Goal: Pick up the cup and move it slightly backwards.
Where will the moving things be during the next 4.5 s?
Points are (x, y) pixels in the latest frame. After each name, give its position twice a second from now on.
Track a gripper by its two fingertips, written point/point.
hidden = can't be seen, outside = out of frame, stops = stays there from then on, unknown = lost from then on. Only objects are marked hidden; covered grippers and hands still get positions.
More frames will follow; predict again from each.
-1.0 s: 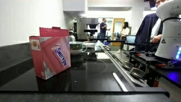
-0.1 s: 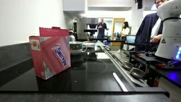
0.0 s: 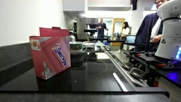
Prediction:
green and white cup: (76, 48) (76, 48) (76, 48) (76, 48) (76, 48) (77, 48) (78, 48) (82, 48) (89, 47) (89, 47)
gripper: (134, 10)/outside (106, 22)/(101, 17) (96, 33)/(87, 31) (88, 40)/(80, 38) (87, 45)/(80, 45) (83, 48)/(81, 48) (82, 48)/(81, 48) (88, 47)/(87, 47) (94, 46)/(93, 46) (95, 46)/(93, 46)

